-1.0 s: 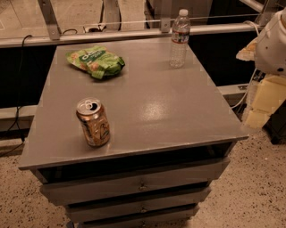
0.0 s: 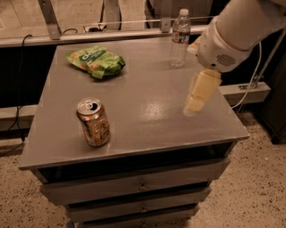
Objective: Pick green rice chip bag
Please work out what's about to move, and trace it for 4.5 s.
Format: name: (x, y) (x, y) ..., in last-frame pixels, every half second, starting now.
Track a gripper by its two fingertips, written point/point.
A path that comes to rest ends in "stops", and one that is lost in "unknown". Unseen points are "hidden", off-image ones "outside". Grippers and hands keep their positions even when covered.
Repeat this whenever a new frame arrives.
green rice chip bag: (96, 62) (96, 62) (96, 62) (96, 62) (96, 62) (96, 62) (96, 62) (96, 58) (99, 54) (96, 35)
robot gripper: (189, 113)/(188, 49) (150, 98)/(155, 43) (139, 92)/(146, 41) (124, 88)/(134, 41) (114, 83)/(125, 43) (105, 80)/(117, 46) (99, 78)/(110, 50) (98, 74)/(105, 56) (99, 66)/(103, 55) (98, 49)/(102, 37)

